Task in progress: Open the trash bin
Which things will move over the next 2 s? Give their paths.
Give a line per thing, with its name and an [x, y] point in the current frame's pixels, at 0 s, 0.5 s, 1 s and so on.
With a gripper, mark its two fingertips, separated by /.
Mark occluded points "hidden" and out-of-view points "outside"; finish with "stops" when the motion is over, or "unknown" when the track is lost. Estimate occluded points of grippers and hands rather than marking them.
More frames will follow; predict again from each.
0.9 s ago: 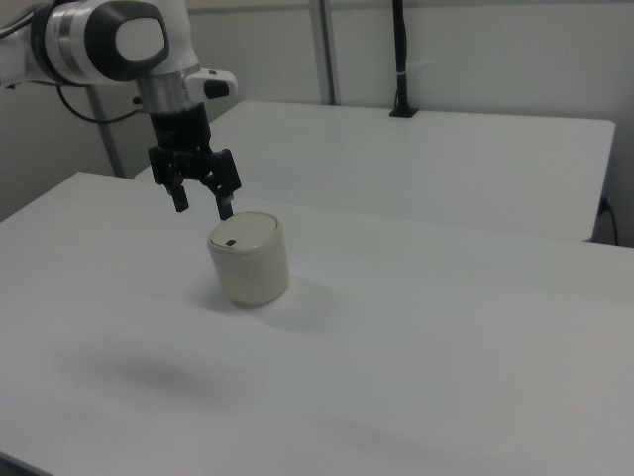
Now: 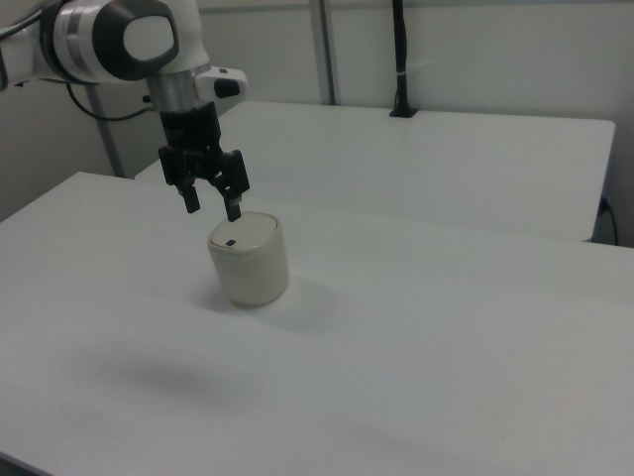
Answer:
gripper: [235, 218]/[197, 211] [225, 216]/[223, 216] [239, 234]/[238, 234] [235, 240]/[235, 240] [230, 228]/[227, 227]

